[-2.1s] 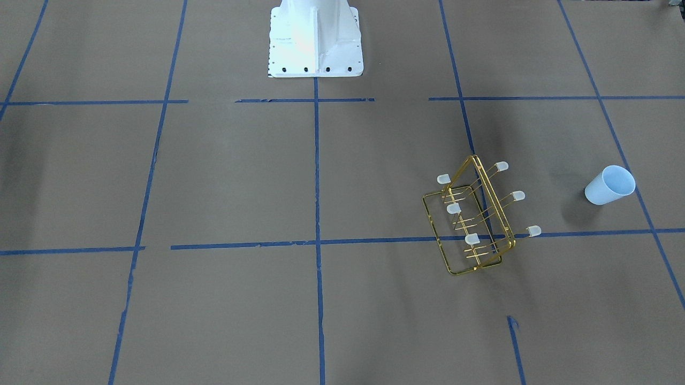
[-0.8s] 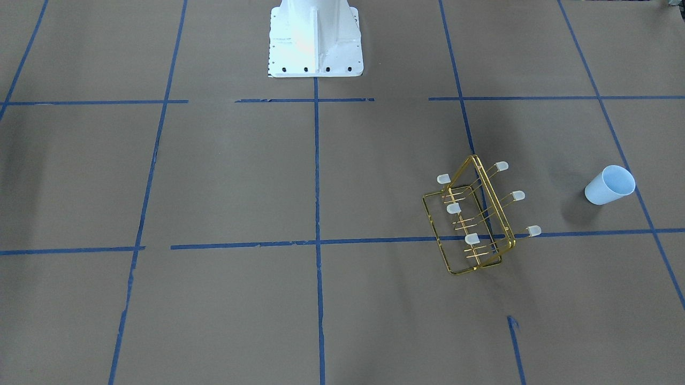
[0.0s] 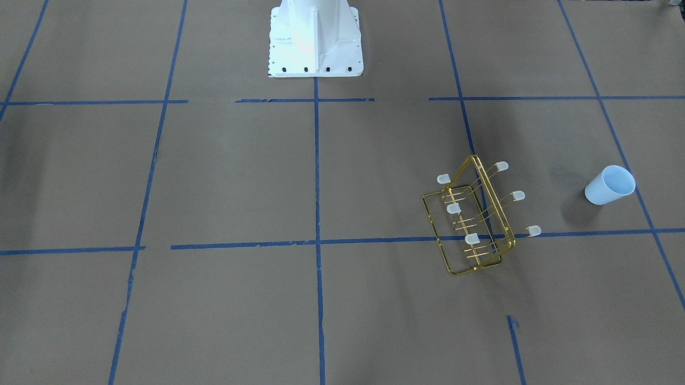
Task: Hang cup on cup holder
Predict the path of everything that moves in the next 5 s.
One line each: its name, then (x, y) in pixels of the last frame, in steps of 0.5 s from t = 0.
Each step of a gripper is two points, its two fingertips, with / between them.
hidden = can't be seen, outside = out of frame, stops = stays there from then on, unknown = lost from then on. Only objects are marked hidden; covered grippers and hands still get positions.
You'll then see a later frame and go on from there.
robot's left gripper: outside outside outside outside/(664, 154) (670, 152)/(634, 155) (654, 153)/(620, 157) (638, 156)/(603, 161) (623, 165)/(588, 170) (617, 171)/(582, 176) (612, 176)/(578, 182) (622, 178)/(589, 185)

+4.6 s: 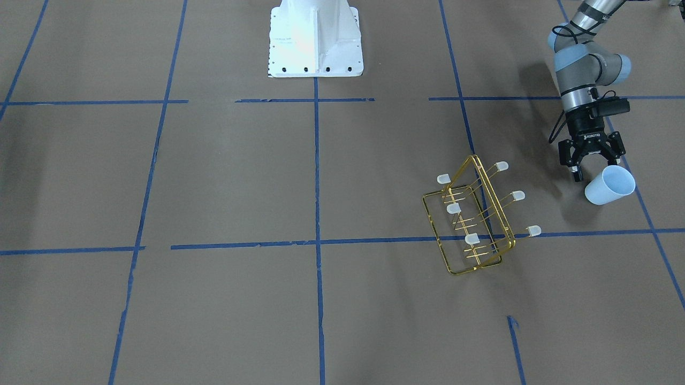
light blue cup: (610, 185) (610, 185) (611, 185) (612, 185) (612, 186) (612, 187) (611, 188) (607, 183) (603, 178) (611, 170) (622, 163)
robot's left gripper: (614, 176)/(580, 182) (623, 179)/(590, 185) (623, 183)/(591, 191) (626, 188)/(594, 196) (623, 194)/(592, 202) (621, 199)/(596, 205) (618, 202)/(592, 207) (620, 201)/(588, 204) (624, 195)/(588, 197) (633, 186)/(599, 190) (648, 177)/(614, 185)

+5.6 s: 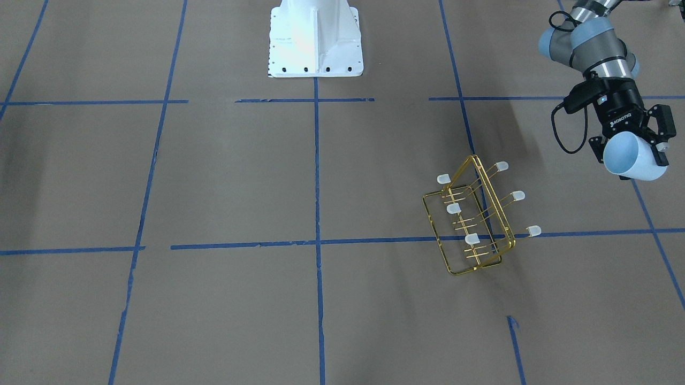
light blue cup: (635, 156) (612, 150) (589, 145) (565, 139) (536, 136) (522, 134) (520, 134) (522, 138) (524, 143) (526, 148) (521, 155)
robot's left gripper: (662, 168)/(628, 181) (658, 158)/(631, 173) (630, 145)/(619, 161) (566, 143)/(578, 154) (527, 139)/(550, 144) (513, 140)/(537, 144) (514, 139)/(538, 143) (523, 143)/(547, 146) (521, 148)/(544, 151) (523, 155)/(547, 156) (517, 162)/(541, 163)

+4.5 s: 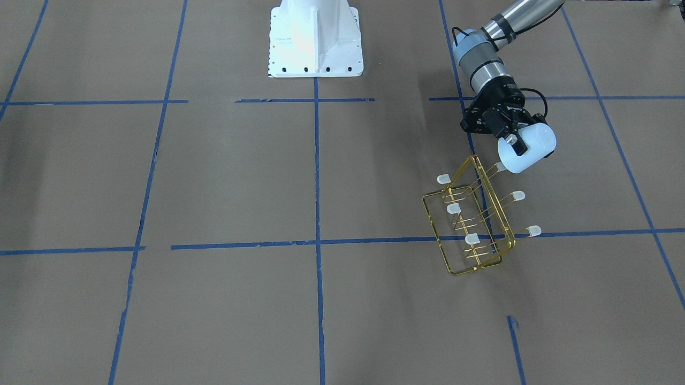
light blue cup: (527, 148) (521, 155) (517, 159) (514, 161) (508, 167) (502, 174) (497, 180) stops
robot's left gripper: (523, 155)/(547, 156) (517, 162)/(541, 163) (511, 166)/(535, 166) (510, 169)/(533, 169) (508, 167)/(532, 168) (501, 163)/(533, 165) (503, 150)/(533, 156) (518, 130)/(536, 150) (537, 117)/(539, 148) (551, 113)/(532, 149) (559, 113)/(520, 146)

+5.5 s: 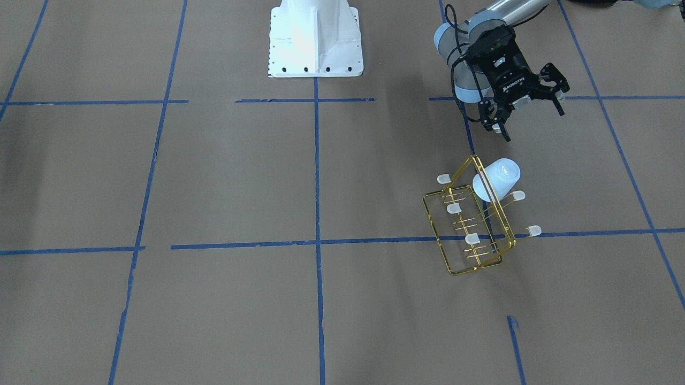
robot's left gripper: (559, 114)/(510, 140) (541, 112)/(490, 127) (516, 91)/(465, 97) (503, 70)/(452, 75) (484, 67)/(434, 68) (489, 69)/(439, 72) (495, 83)/(446, 78) (503, 113)/(466, 91) (574, 160)/(531, 136) (656, 181)/(609, 164) outside/(674, 165)

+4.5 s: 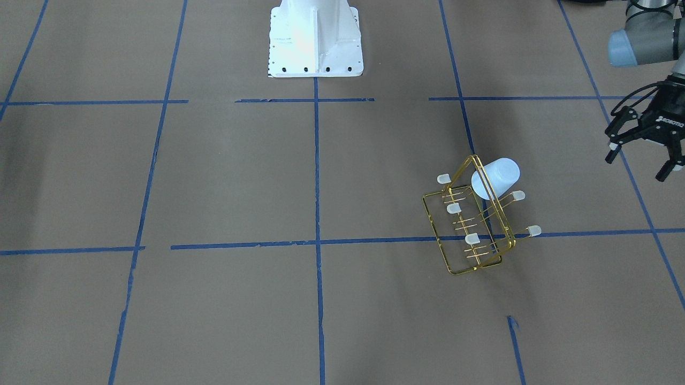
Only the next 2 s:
robot's left gripper: (654, 181)/(606, 164) outside/(672, 165) outside outside outside

